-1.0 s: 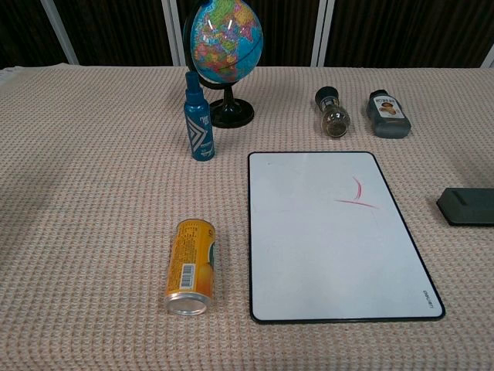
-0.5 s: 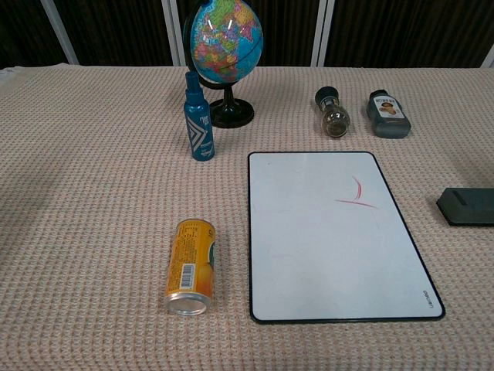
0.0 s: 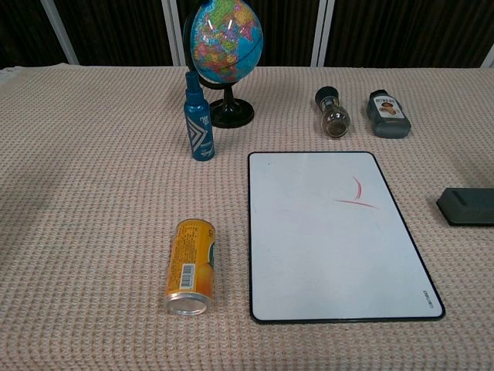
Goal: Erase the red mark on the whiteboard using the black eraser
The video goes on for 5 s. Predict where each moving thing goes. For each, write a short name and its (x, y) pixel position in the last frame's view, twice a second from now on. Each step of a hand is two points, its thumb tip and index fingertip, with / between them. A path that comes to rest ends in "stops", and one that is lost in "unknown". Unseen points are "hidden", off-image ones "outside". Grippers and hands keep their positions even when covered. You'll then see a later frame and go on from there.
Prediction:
black eraser: (481, 206) (481, 206) (481, 206) (481, 206) (481, 206) (479, 205) (477, 204) (455, 175) (401, 148) (360, 151) (345, 166)
five-fingered robot hand: outside outside outside (492, 208)/(475, 152) (489, 212)/(461, 172) (482, 213)/(458, 186) (476, 211)/(456, 189) (453, 183)/(436, 159) (395, 156)/(379, 134) (354, 158)/(340, 138) (338, 173)/(326, 153)

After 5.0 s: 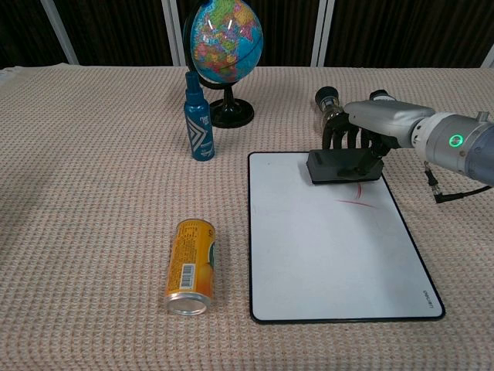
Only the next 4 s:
black eraser: (345, 166) (350, 181) (352, 196) (356, 179) (378, 158) (420, 147) (465, 178) (467, 189) (467, 189)
five-fingered robot hand: (338, 173)/(326, 153) (344, 190)/(330, 168) (347, 207)/(331, 184) (350, 188)/(335, 166) (370, 167)/(358, 146) (411, 155)/(399, 134) (461, 186)/(446, 164) (479, 208)/(440, 133) outside

